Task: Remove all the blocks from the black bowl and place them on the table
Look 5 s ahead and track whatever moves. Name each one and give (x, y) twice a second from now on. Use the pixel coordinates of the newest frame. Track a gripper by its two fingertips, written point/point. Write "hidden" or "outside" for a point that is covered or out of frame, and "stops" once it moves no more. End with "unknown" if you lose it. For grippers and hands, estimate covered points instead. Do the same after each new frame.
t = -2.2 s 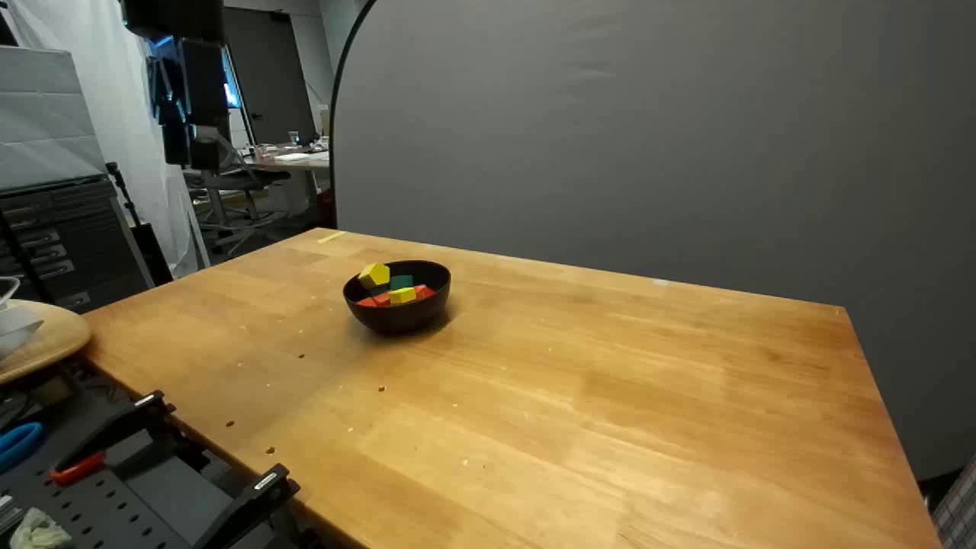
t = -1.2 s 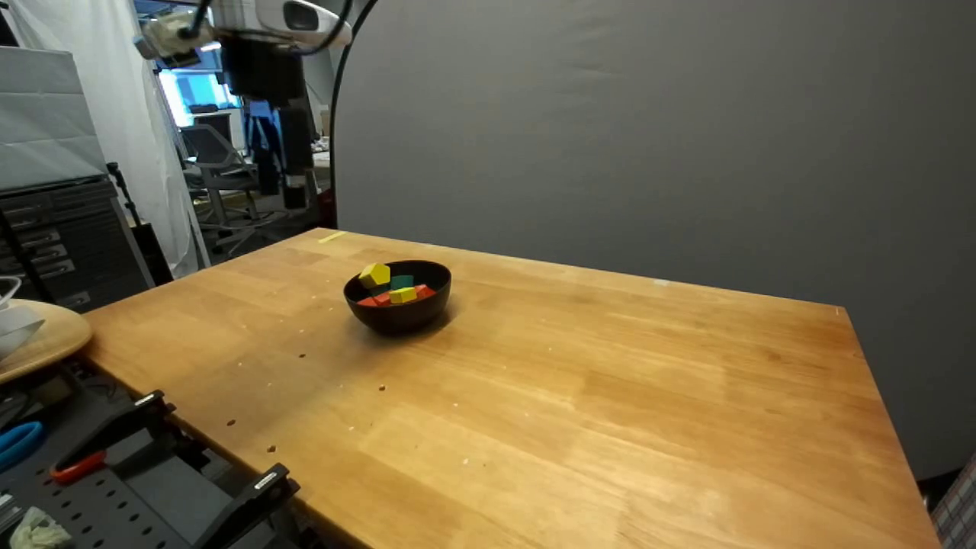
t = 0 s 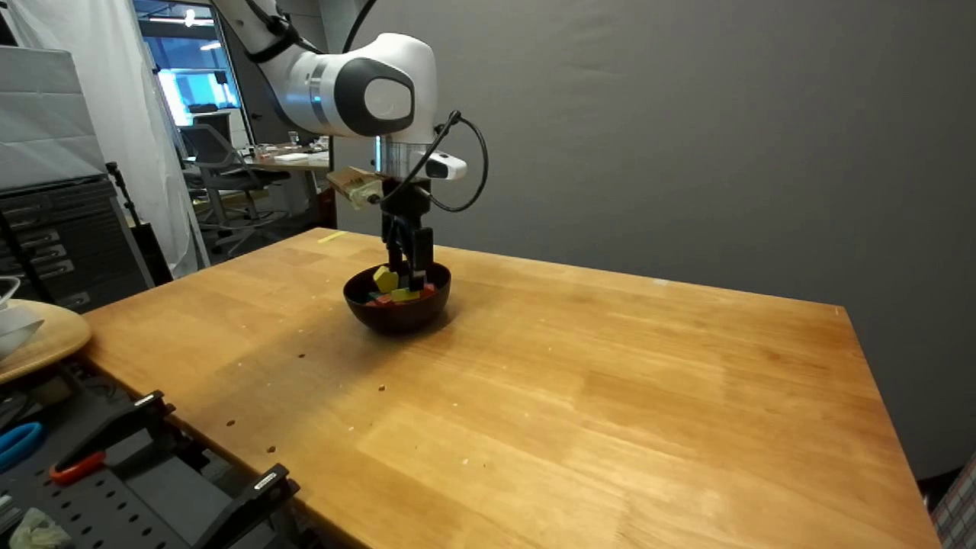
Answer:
small yellow block: (404, 296) (403, 295) (401, 294) (366, 246) (291, 241) (306, 279) (319, 313) stops
gripper: (417, 290)/(396, 273) (418, 304)/(402, 291) (413, 306)/(403, 298) (381, 228)/(368, 223) (306, 250)/(290, 246) (336, 286)/(311, 279) (363, 239)/(331, 231) (390, 254)/(362, 247) (411, 283)/(386, 271) (418, 307)/(396, 292) (417, 305)/(396, 289)

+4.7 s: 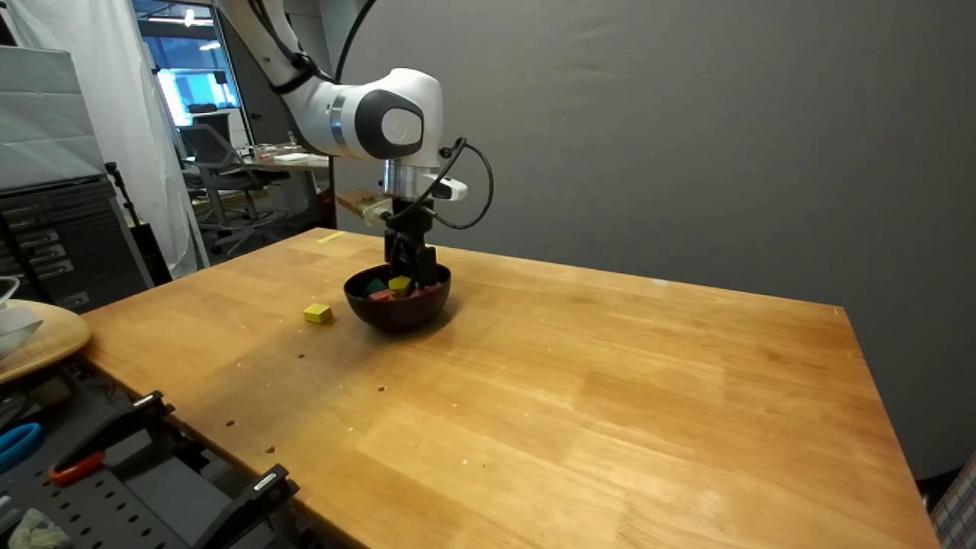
yellow pentagonal block: (400, 287) (396, 285) (395, 284) (417, 268) (438, 252) (456, 268) (465, 348) (460, 357) (455, 366) stops
gripper: (416, 305)/(399, 292) (412, 305)/(390, 289) (397, 305)/(387, 298) (391, 304)/(381, 297) (395, 240)/(384, 234) (463, 287)/(456, 278) (451, 367)/(448, 352) (446, 319)/(432, 293) (359, 237)/(330, 223) (366, 252)/(340, 238) (380, 286)/(358, 269)

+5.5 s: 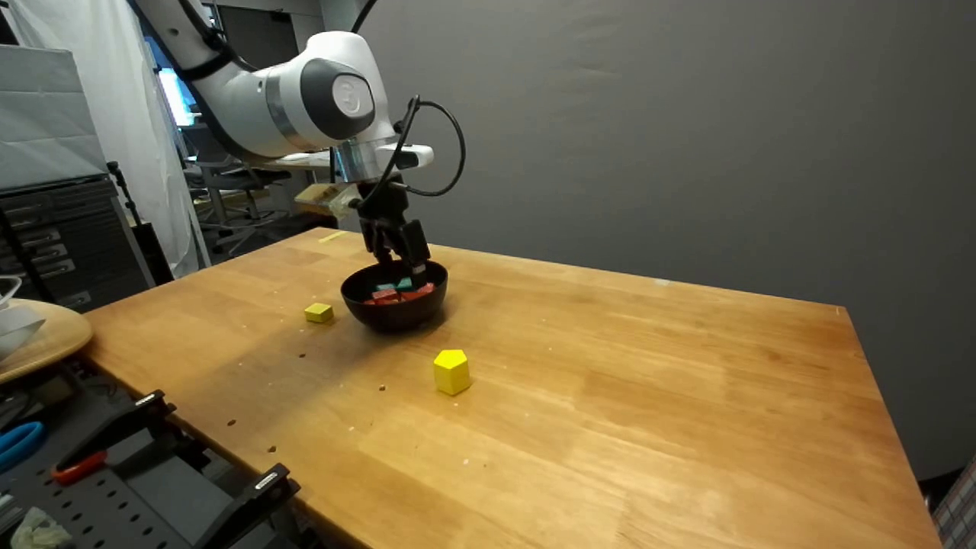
gripper: (419, 287)/(391, 278) (433, 293)/(403, 287) (427, 293)/(397, 288) (418, 300)/(389, 295) (417, 317)/(396, 309) (399, 310)/(395, 307) (402, 263)/(398, 261) (400, 258)/(388, 247) (407, 279)/(387, 260) (418, 296)/(400, 280) (415, 299)/(406, 291)

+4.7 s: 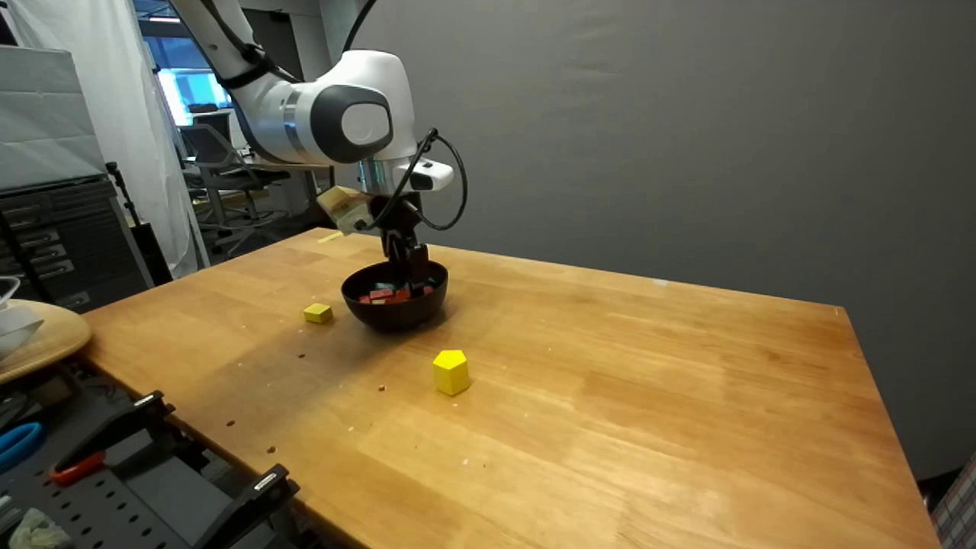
gripper: (419, 300)/(403, 285) (413, 298)/(407, 293) (423, 276)/(420, 273) (430, 241)/(425, 235) (407, 270)/(394, 248) (413, 292)/(404, 273) (428, 291)/(420, 268) (424, 303)/(420, 283) (422, 309)/(419, 297) (418, 308)/(417, 304) (425, 297)/(420, 284)

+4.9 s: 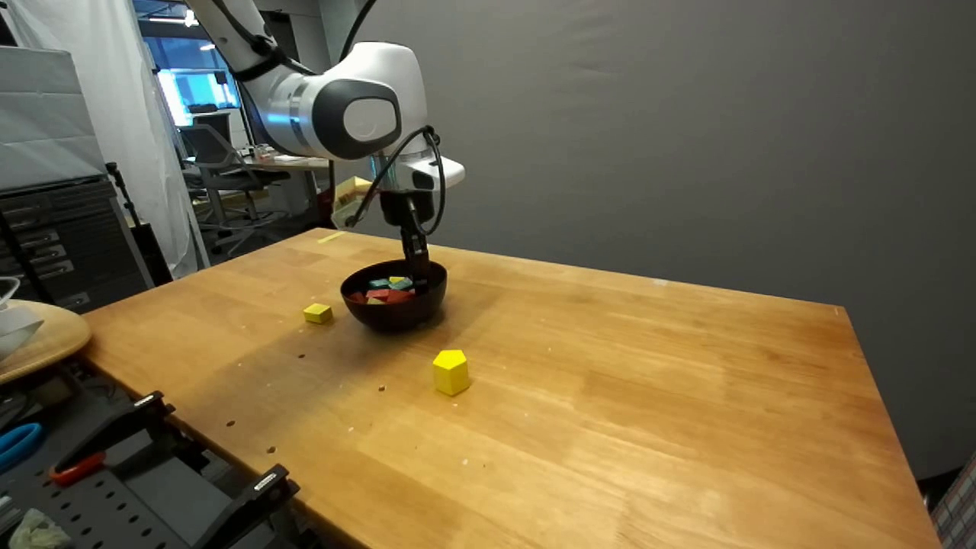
red cylindrical block: hidden hidden hidden hidden hidden hidden hidden hidden (407, 250) (437, 254) (475, 300)
gripper: (423, 296)/(420, 287) (425, 301)/(417, 279) (424, 306)/(417, 284) (423, 302)/(416, 286) (431, 301)/(427, 287) (437, 303)/(435, 282) (428, 312)/(426, 294) (422, 314)/(420, 301) (406, 283)/(403, 271) (457, 241)/(457, 228) (478, 311)/(477, 297)

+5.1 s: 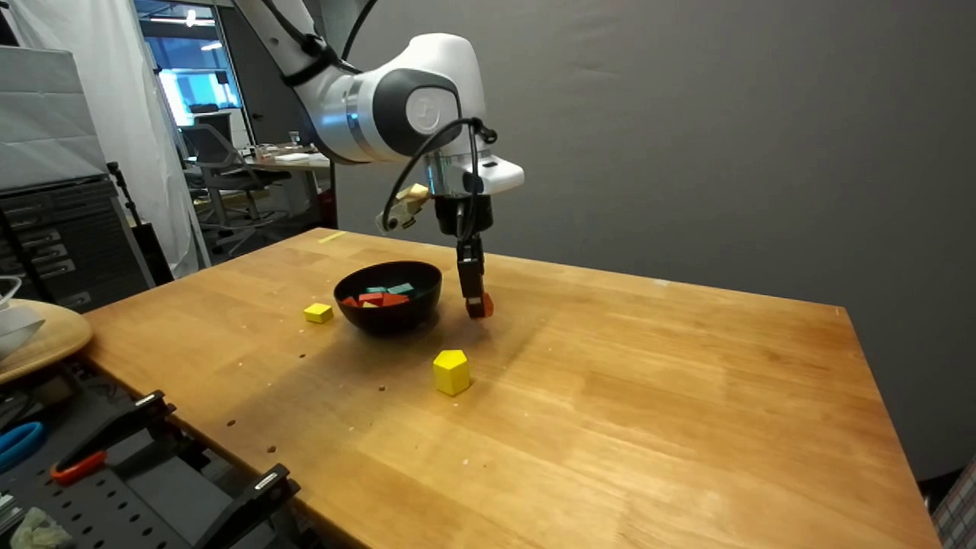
red cylindrical block: (480, 307) (505, 313) stops
gripper: (478, 317)/(478, 301) (461, 267)/(453, 252) (392, 189)/(370, 191) (370, 213)/(359, 203) (394, 258)/(394, 237) (414, 286)/(415, 269) (397, 292)/(389, 277) (409, 291)/(384, 271) (415, 295)/(388, 276) (434, 292)/(403, 282) (432, 309)/(406, 303)

